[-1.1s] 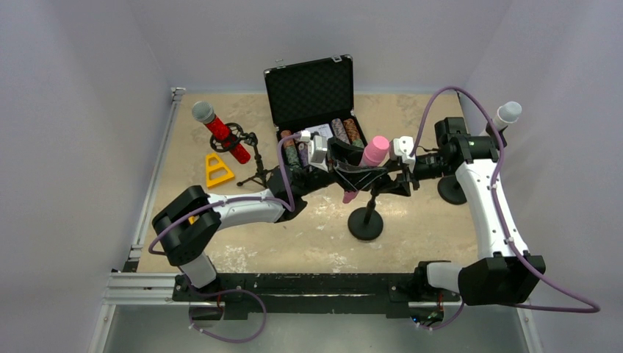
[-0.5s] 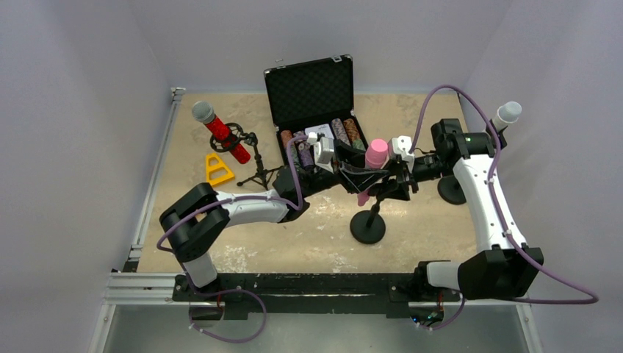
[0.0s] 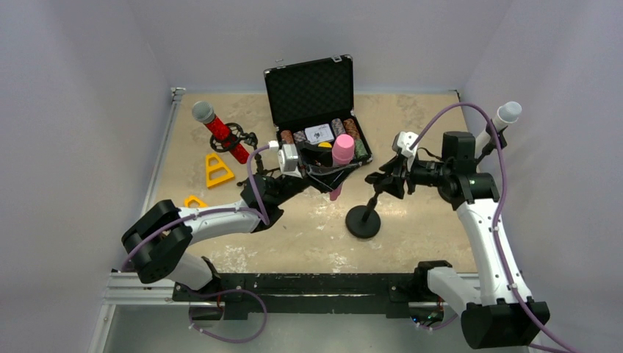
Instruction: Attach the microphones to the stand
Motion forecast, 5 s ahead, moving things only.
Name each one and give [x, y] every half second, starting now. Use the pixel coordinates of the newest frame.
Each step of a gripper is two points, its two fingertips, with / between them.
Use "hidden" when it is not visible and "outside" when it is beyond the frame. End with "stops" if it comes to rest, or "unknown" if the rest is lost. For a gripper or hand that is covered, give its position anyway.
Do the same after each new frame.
pink microphone: [340, 167] [340, 169] [333, 172] [336, 173] [346, 168] [353, 164] [357, 166] stops
robot's left gripper: [353, 150]/[358, 163] [353, 152]/[358, 165] [344, 155]/[348, 169] [351, 159]/[354, 174] [361, 155]/[364, 169] [370, 150]/[373, 164] [375, 153]/[377, 167] [374, 152]/[377, 165] [357, 143]/[367, 172] [306, 159]/[319, 187] [259, 185]/[278, 212]
robot's right gripper: [374, 184]/[379, 169] [364, 178]/[373, 153] [375, 185]/[374, 151] [375, 189]/[369, 158] [370, 180]/[368, 170] [370, 181]/[368, 170] [370, 181]/[367, 170] [369, 189]/[364, 161] [378, 187]/[376, 156] [376, 208]/[379, 179] [360, 200]/[360, 179]

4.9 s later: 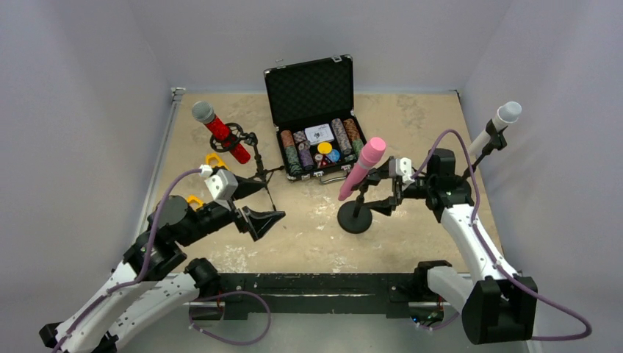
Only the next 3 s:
pink microphone: [362, 168] [360, 159] [390, 112] [407, 106] [417, 109] stops
black round-base microphone stand: [356, 204] [358, 198] [393, 162] [402, 157] stops
robot's left gripper: [267, 183]/[285, 210] [245, 195]/[266, 220] [242, 199]/[264, 224] [243, 200]/[264, 225] [245, 203]/[266, 227] [245, 206]/[265, 227] [212, 179]/[242, 195]
robot's right gripper: [361, 203]/[362, 178] [359, 188]/[359, 187] [400, 141]/[401, 141] [408, 141]/[413, 138] [411, 149]/[421, 143] [412, 170]/[430, 162] [432, 160]/[468, 156]

